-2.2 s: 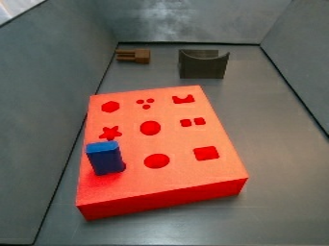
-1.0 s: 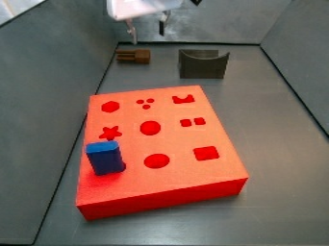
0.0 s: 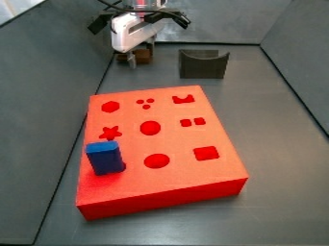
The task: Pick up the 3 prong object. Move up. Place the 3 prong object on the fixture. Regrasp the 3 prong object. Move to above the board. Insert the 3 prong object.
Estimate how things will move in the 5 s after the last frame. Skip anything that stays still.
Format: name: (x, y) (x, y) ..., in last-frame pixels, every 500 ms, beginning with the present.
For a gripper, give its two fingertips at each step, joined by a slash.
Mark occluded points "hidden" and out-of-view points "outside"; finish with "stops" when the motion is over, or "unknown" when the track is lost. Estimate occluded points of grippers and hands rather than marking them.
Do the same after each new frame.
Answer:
brown three-prong peg: (135, 56) (134, 56) (135, 56) (136, 50) (136, 37) (135, 20) (139, 10) (147, 7) (161, 8) (183, 10) (198, 6)
gripper: (150, 56)/(135, 67) (145, 59)/(138, 64) (145, 59)/(139, 64) (148, 56)/(141, 61) (147, 41)/(140, 46) (147, 26)/(139, 30) (145, 4)/(137, 8) (154, 6)/(143, 9) (173, 15)/(159, 18) (193, 21)/(177, 23) (209, 8)/(193, 10)

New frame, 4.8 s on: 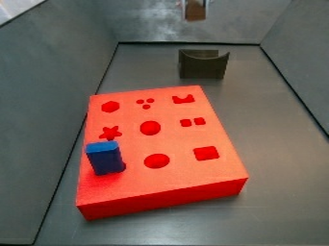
brown three-prong peg: (194, 9) (205, 1) (207, 2) (207, 8) (205, 26) (205, 39) (204, 51) stops
gripper: (203, 19)/(187, 21) (214, 7)/(198, 8) (217, 7)/(201, 7) (218, 7)/(202, 8) (214, 33)/(200, 33) (213, 56)/(199, 56) (219, 58)/(193, 58) (226, 41)/(193, 40) (230, 18)/(196, 17) (237, 2)/outside (236, 3)/outside

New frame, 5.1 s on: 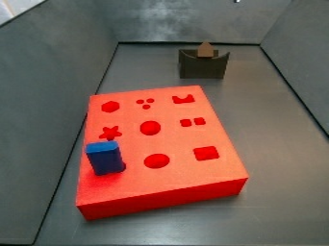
brown three-prong peg: (204, 54) (204, 54) (204, 54) (204, 54) (204, 54) (204, 54) (204, 54) hidden hidden (212, 21) (213, 3)
gripper: (235, 3)/outside (233, 2)/outside outside outside outside (222, 18)/(189, 17) (218, 42)/(187, 41) (217, 55)/(188, 55) (212, 47)/(198, 48) (218, 24)/(202, 26) outside

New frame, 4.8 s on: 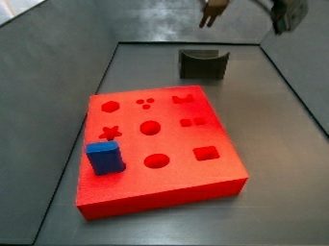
brown three-prong peg: (214, 6) (212, 0) hidden hidden (170, 0) (166, 0) (157, 0) (149, 16) (143, 42) (141, 59) (144, 66)
gripper: (221, 8)/(204, 9) outside outside outside outside outside outside (166, 6)/(140, 1) (159, 47)/(139, 40) (155, 63)/(138, 55) (158, 69)/(142, 62)

